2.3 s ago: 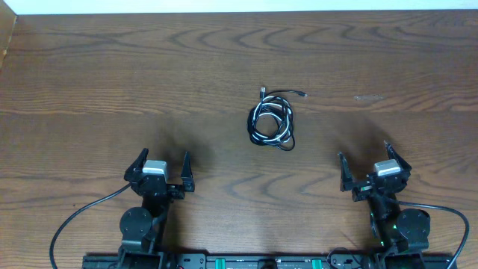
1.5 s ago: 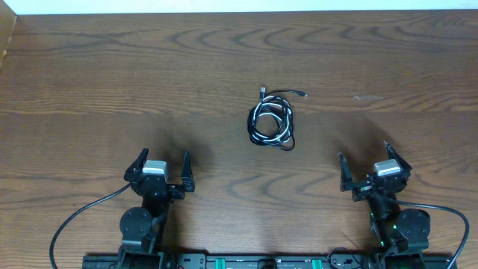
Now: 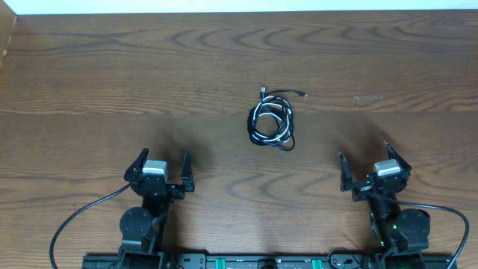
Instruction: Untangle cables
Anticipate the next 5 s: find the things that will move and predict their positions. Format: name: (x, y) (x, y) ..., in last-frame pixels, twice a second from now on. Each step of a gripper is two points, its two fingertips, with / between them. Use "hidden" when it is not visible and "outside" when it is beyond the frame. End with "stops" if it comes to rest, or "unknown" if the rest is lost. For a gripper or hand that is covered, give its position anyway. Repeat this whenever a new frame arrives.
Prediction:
robot's left gripper: (150, 151)/(188, 154) (150, 151)/(188, 154) (150, 151)/(188, 154) (147, 152)/(185, 153) (147, 152)/(185, 153) (143, 140)/(183, 141) (151, 122)/(191, 125) (162, 115)/(200, 117) (184, 91)/(218, 90) (220, 91)/(248, 88) (235, 109)/(259, 106)
robot's right gripper: (342, 156)/(384, 146) (342, 156)/(384, 146) (342, 156)/(384, 146) (342, 156)/(384, 146) (343, 156)/(384, 146) (344, 153)/(386, 141) (341, 144)/(382, 129) (329, 122)/(365, 108) (322, 106)/(356, 94) (320, 102)/(354, 97) (320, 102)/(353, 99)

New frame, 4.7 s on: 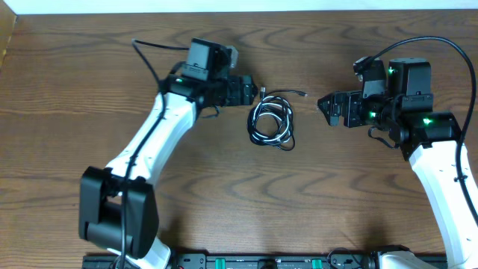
black cable: (272, 121) (272, 121) (272, 121) (271, 121) (269, 122) (249, 108) (258, 109) (261, 108) (268, 104) (267, 108) (262, 123)
white cable: (273, 119) (273, 119) (273, 119) (273, 119) (270, 120) (249, 109) (256, 111) (258, 111) (275, 111) (279, 114) (272, 126)
robot's left gripper: (231, 94)/(258, 92) (234, 114)/(256, 111) (242, 123)/(259, 121) (243, 125)/(257, 124) (250, 126)/(251, 126) (247, 97)/(248, 96) (251, 98)/(253, 98) (253, 96)/(254, 96) (245, 87)/(246, 87) (215, 77)/(216, 77) (200, 108)/(201, 108)
robot's right gripper: (320, 102)/(353, 98) (320, 103)/(353, 99) (319, 104)/(353, 101) (319, 106)/(352, 104) (318, 108)/(350, 106) (295, 93)/(322, 90) (284, 97)/(304, 99) (277, 103)/(291, 106) (303, 123)/(303, 123) (318, 126)/(318, 126) (309, 125)/(309, 125)

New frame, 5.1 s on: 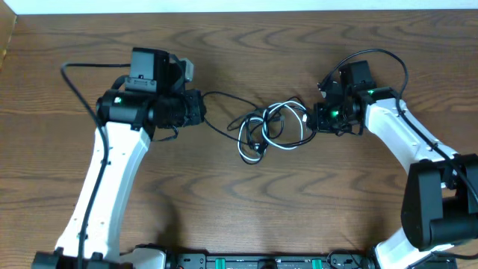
black cable: (261, 126) (271, 140) (271, 140) (274, 142) (277, 143) (277, 137) (278, 127) (279, 117) (275, 119) (268, 115) (268, 115)
white cable: (270, 129) (276, 145) (278, 145) (282, 146) (285, 146) (284, 140) (282, 128) (279, 117) (276, 117) stops
robot's left gripper: (203, 111)/(205, 110) (218, 117)/(235, 117) (259, 128)/(271, 128) (269, 140)/(278, 139) (271, 135)/(272, 135) (273, 137)/(280, 137) (277, 139)/(278, 139) (270, 103)/(271, 103) (273, 101)/(274, 101) (240, 72)/(241, 72) (242, 105)/(243, 105)
robot's right gripper: (309, 124)/(309, 124) (305, 122)/(324, 127) (324, 117)/(344, 124) (331, 117)/(351, 126) (330, 117)/(351, 126) (330, 119)/(351, 128) (329, 119)/(350, 128) (301, 88)/(316, 88) (285, 104)/(298, 105) (308, 110)/(319, 116) (303, 113)/(320, 119)

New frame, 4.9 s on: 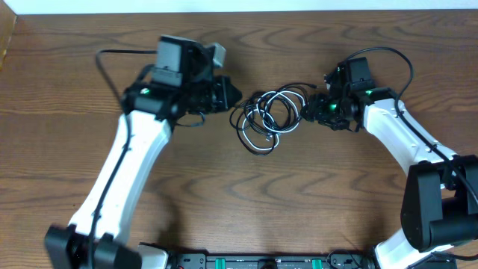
black cable: (268, 115) (268, 115) (269, 115) (266, 116) (263, 118) (236, 111) (237, 114) (239, 117) (239, 116) (240, 113) (236, 115)
white cable: (272, 117) (272, 117) (272, 117) (267, 119) (263, 121) (235, 117) stops
robot's left gripper: (240, 95)/(241, 95) (242, 115)/(249, 114) (246, 117)/(253, 116) (245, 116)/(252, 116) (248, 120)/(249, 120) (243, 89)/(245, 89) (240, 92)/(242, 92) (239, 89)/(240, 89) (246, 83)/(247, 82) (260, 79)/(261, 79) (261, 78)/(262, 77)
robot's right gripper: (301, 113)/(318, 118) (304, 114)/(323, 120) (304, 114)/(324, 120) (304, 115)/(324, 120) (304, 116)/(325, 122) (308, 110)/(327, 115) (321, 89)/(346, 91) (318, 89)/(341, 91) (300, 82)/(324, 81) (265, 85)/(283, 87) (232, 90)/(246, 93)

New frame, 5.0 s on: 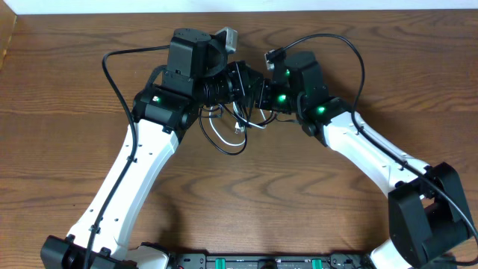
black cable: (236, 115) (234, 108) (248, 106) (266, 111) (281, 118) (296, 126) (299, 127) (300, 127) (297, 124) (292, 116) (304, 131)
white cable: (238, 120) (243, 120) (261, 124) (278, 129) (291, 134) (303, 139) (305, 140) (305, 140) (302, 138) (301, 132) (313, 136)
robot's left gripper: (261, 78)/(262, 77) (240, 58)/(240, 58) (197, 72)/(198, 72) (149, 71)/(150, 71) (204, 104)/(208, 103) (234, 120)/(251, 116) (252, 126)/(268, 119) (257, 122)/(263, 120) (259, 117)/(260, 117) (197, 81)/(198, 80) (154, 90)/(155, 90)
robot's right gripper: (232, 90)/(246, 93) (240, 99)/(242, 99) (268, 102)/(268, 102) (310, 113)/(310, 113) (308, 115)/(308, 115) (308, 116)/(308, 116) (309, 117)/(309, 117) (309, 117)/(309, 117) (309, 117)/(309, 117) (313, 118)/(313, 118) (323, 117)/(325, 117)

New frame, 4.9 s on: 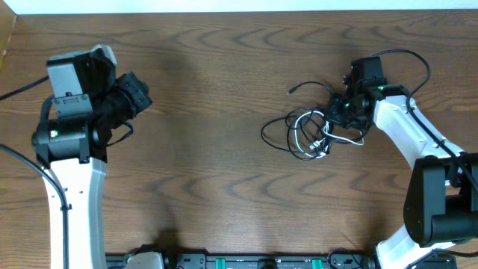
black cable: (311, 130) (273, 136) (275, 137) (275, 137) (275, 137) (277, 138) (279, 139) (282, 140) (284, 140) (286, 140) (289, 140)
white cable: (320, 135) (288, 137) (289, 139) (289, 139) (289, 139) (291, 140) (292, 140) (296, 141) (298, 142) stops
robot's left gripper: (146, 89)/(147, 88) (186, 93)/(193, 90) (228, 104)/(240, 102) (249, 122)/(261, 123) (256, 129)/(268, 132) (264, 133)/(276, 137) (271, 137)/(286, 141) (273, 137)/(290, 141) (277, 137)/(295, 141) (279, 134)/(297, 138) (269, 131)/(289, 136)
robot's right gripper: (328, 117)/(328, 117) (292, 103)/(304, 105) (310, 96)/(329, 101) (322, 97)/(344, 102) stops

